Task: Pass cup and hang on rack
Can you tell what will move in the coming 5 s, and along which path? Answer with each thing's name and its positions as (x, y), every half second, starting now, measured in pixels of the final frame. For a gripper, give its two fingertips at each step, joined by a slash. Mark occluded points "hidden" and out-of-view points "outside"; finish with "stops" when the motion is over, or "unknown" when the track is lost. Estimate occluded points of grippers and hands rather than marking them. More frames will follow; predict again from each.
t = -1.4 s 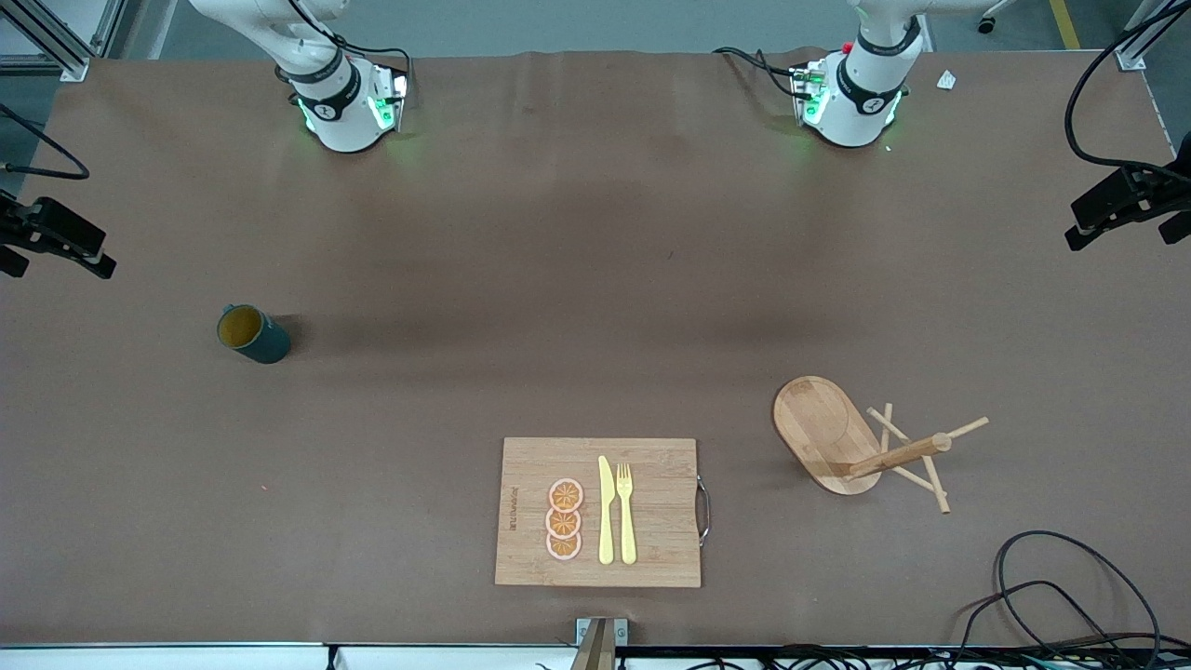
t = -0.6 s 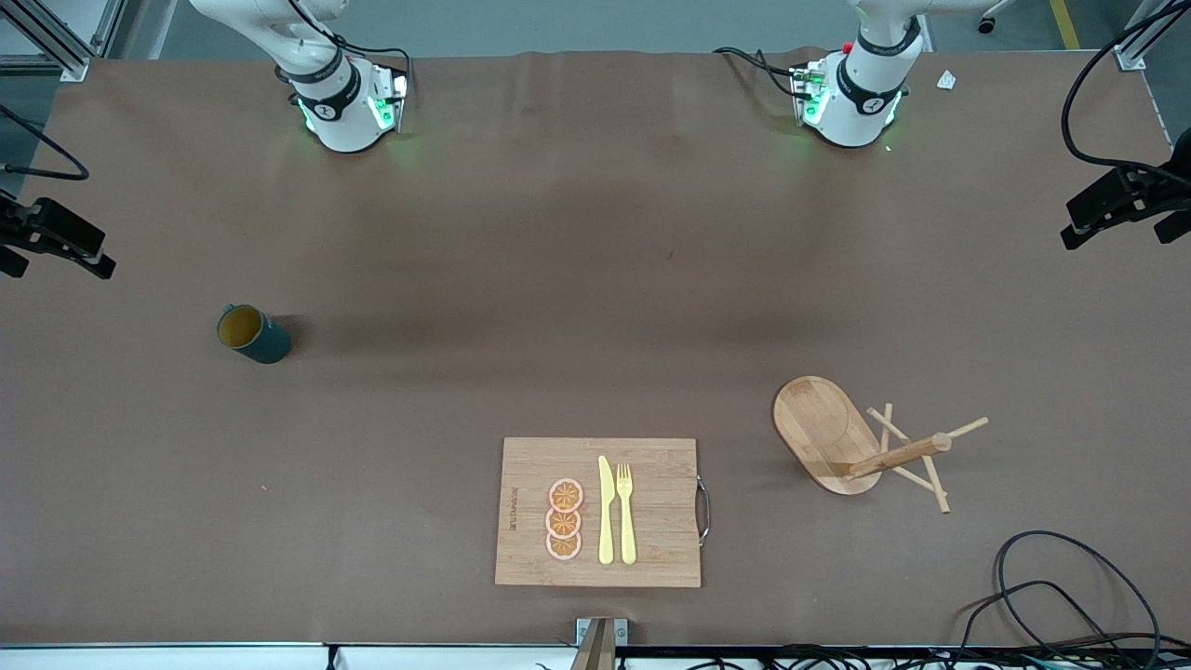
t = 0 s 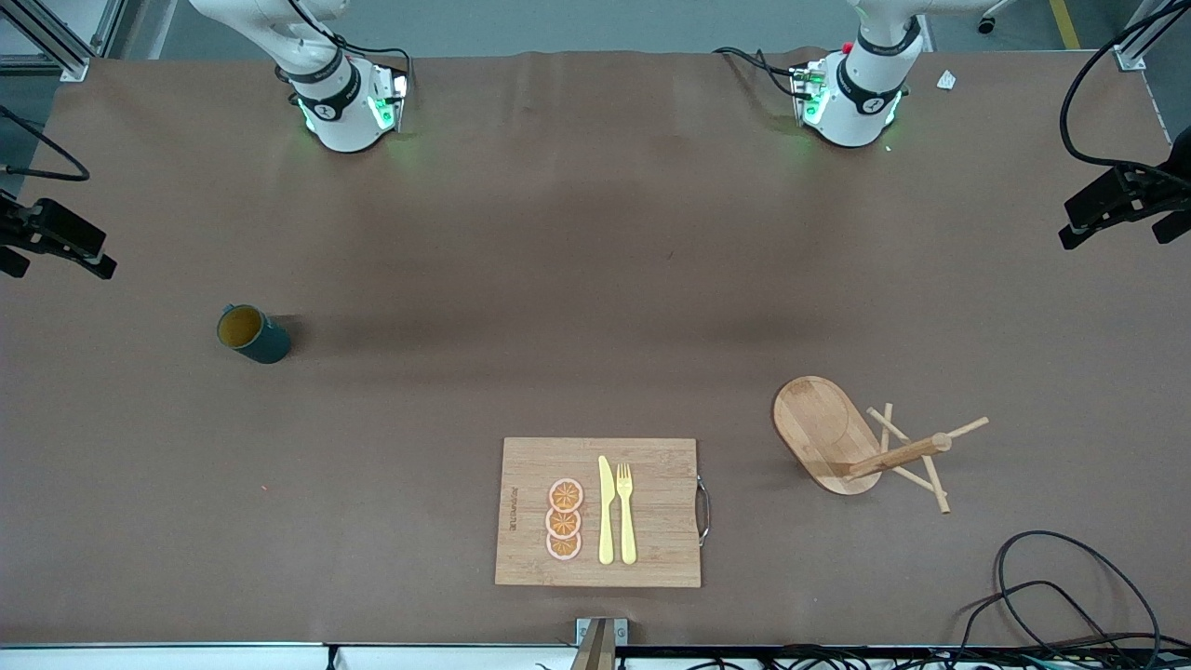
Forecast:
robot's right gripper: (28, 270)/(109, 271) (56, 277)/(131, 280) (149, 313)/(210, 316) (214, 324)/(267, 327) (214, 327)/(265, 329) (219, 330)/(268, 331) (231, 324)/(279, 324) (240, 330)/(287, 330) (249, 337)/(287, 337) (259, 339)/(279, 339) (266, 339)/(269, 339)

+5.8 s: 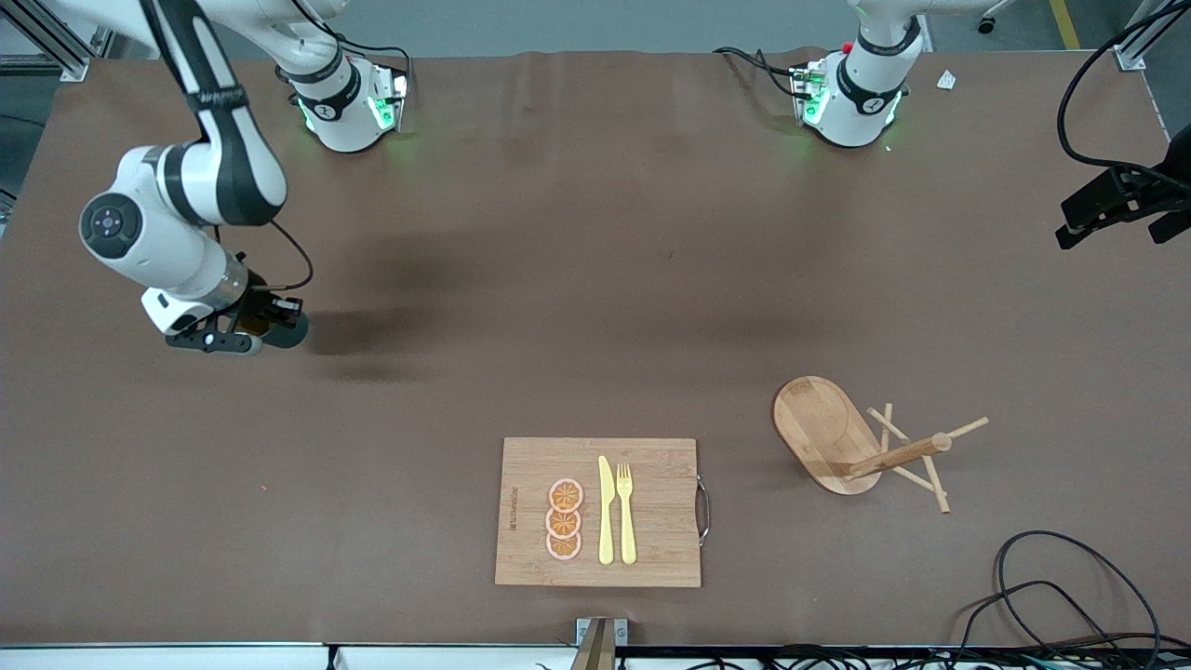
dark teal mug: (272, 322) (399, 280) (516, 261) (579, 260) (595, 269) (611, 278) stops
robot's left gripper: (1063, 243)/(1150, 237) (1063, 243)/(1149, 237) (1063, 243)/(1149, 237) (1063, 243)/(1149, 237) (1063, 243)/(1149, 237) (1063, 243)/(1149, 237) (1062, 243)/(1148, 237) (1049, 253)/(1133, 246) (1013, 260)/(1085, 251) (953, 257)/(1022, 242) (885, 239)/(950, 215)
robot's right gripper: (287, 321)/(290, 322) (415, 282)/(418, 283) (537, 255)/(539, 256) (603, 272)/(605, 273) (615, 285)/(617, 286) (628, 286)/(631, 287) (628, 289)/(630, 290) (630, 286)/(632, 287) (615, 282)/(645, 292) (614, 269)/(656, 289) (576, 244)/(621, 273)

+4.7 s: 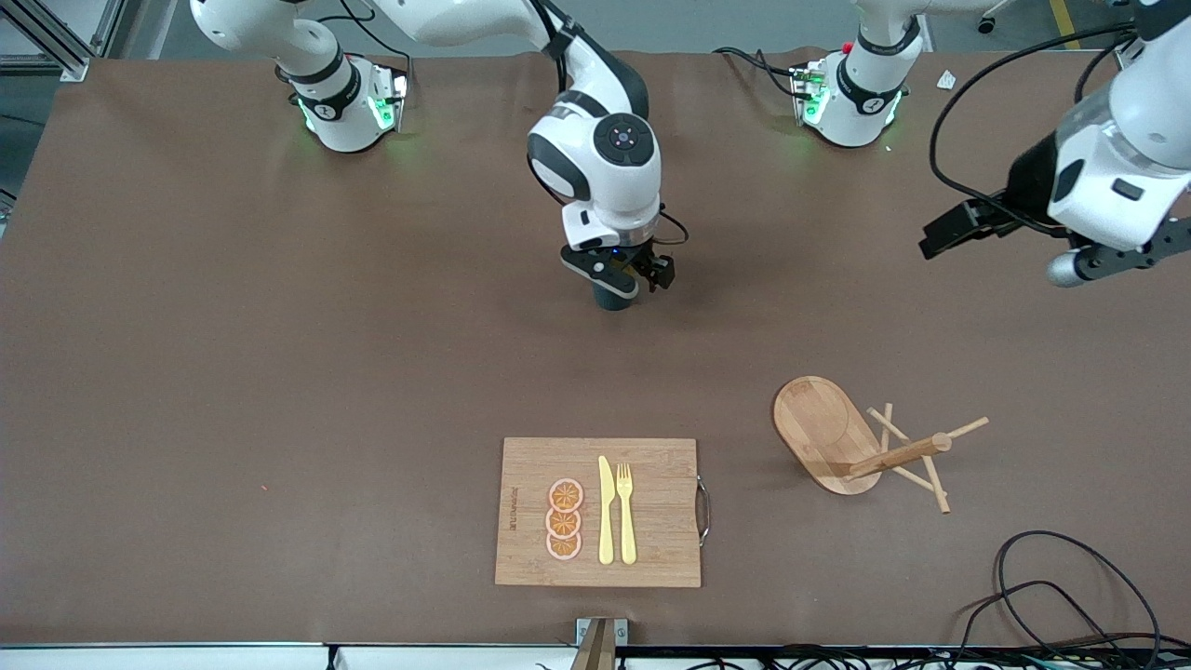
dark teal mug: (612, 279) (612, 279) (612, 279) (612, 279) (612, 279) (612, 279) (612, 279) (614, 281) (613, 286) (609, 298) (620, 311)
robot's left gripper: (925, 252)/(992, 231) (856, 231)/(921, 205) (771, 206)/(832, 172) (680, 210)/(734, 169) (603, 230)/(645, 192) (584, 261)/(619, 226) (580, 278)/(613, 246) (590, 289)/(616, 263) (596, 287)/(609, 275) (589, 292)/(596, 285) (581, 297)/(589, 288)
robot's right gripper: (607, 264)/(650, 287) (523, 225)/(573, 257) (328, 223)/(387, 253) (192, 258)/(259, 274) (76, 270)/(153, 276) outside/(80, 269) outside/(68, 269) outside/(68, 269) outside/(61, 268) stops

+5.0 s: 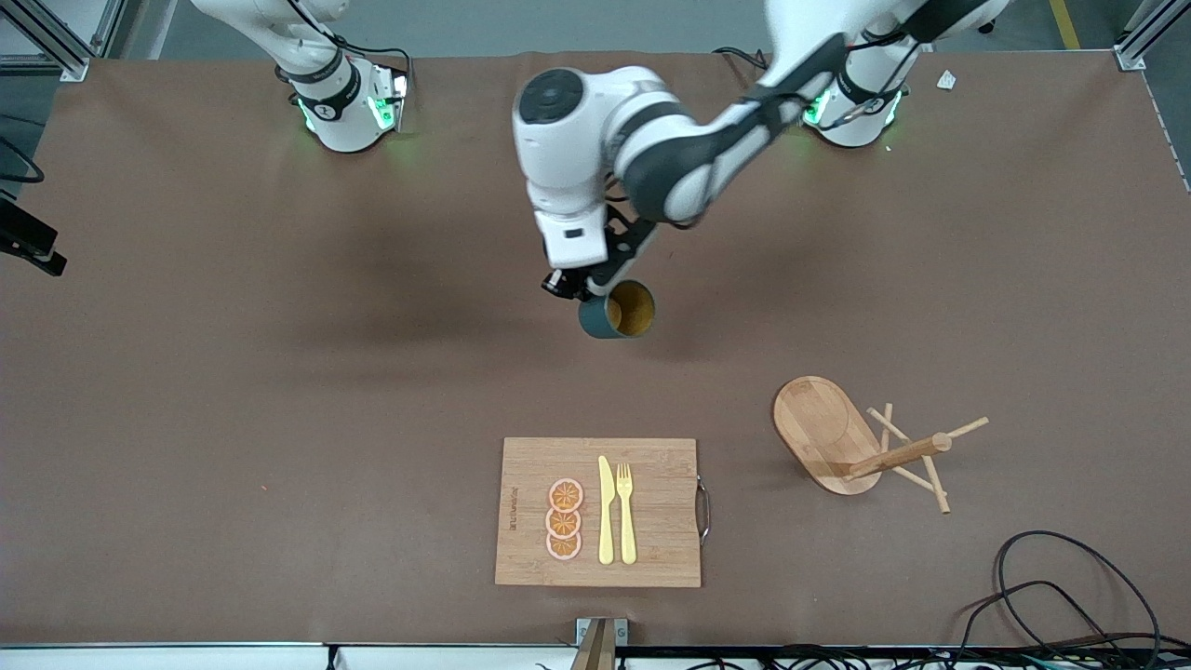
dark teal mug: (616, 309) (676, 340) (754, 371) (817, 397) (831, 405) (845, 410) (859, 404) (849, 395) (843, 385) (843, 368) (854, 367)
robot's left gripper: (580, 297)/(587, 288) (635, 317)/(642, 306) (719, 345)/(724, 333) (818, 370)/(821, 359) (836, 380)/(837, 371) (849, 380)/(851, 372) (865, 374)/(866, 366) (855, 365)/(857, 356) (849, 356)/(851, 347) (849, 340)/(850, 331) (865, 333)/(865, 326)

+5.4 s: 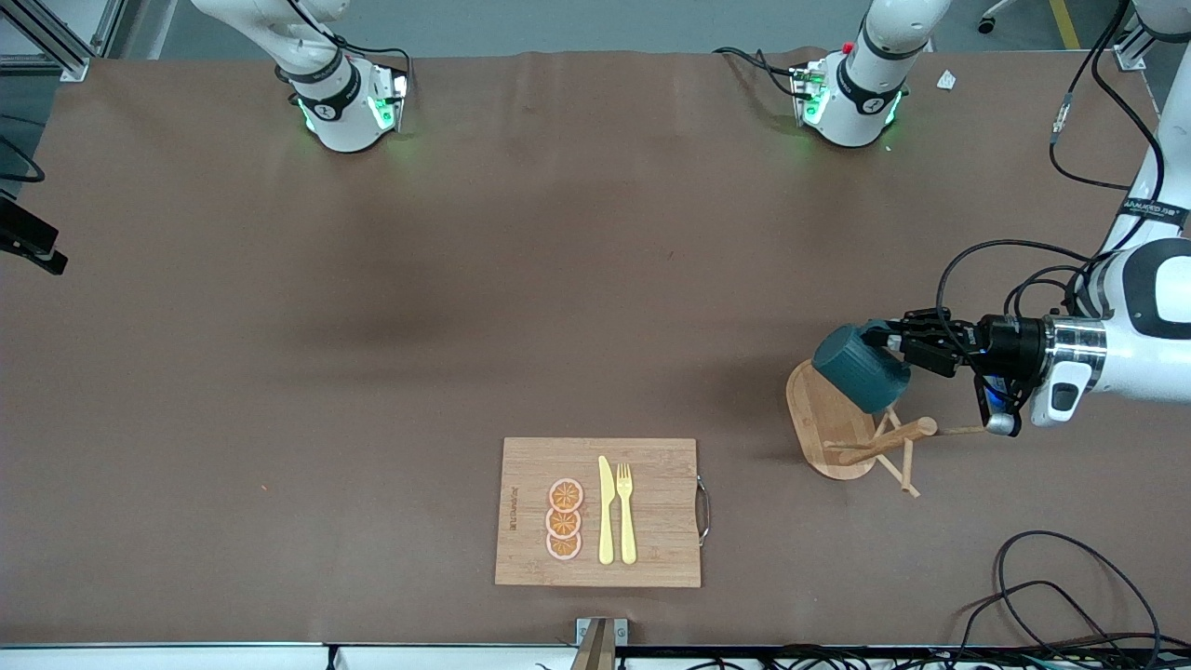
robot's left gripper: (868, 335)/(869, 328) (883, 347)/(883, 340) (890, 356)/(887, 340) (938, 374)/(925, 339) (992, 356)/(985, 323) (1005, 335)/(1040, 318) (1000, 322)/(1059, 321) (1000, 301)/(1075, 305) (982, 299)/(1063, 299) (1033, 255)/(1121, 253) (1052, 208)/(1139, 204)

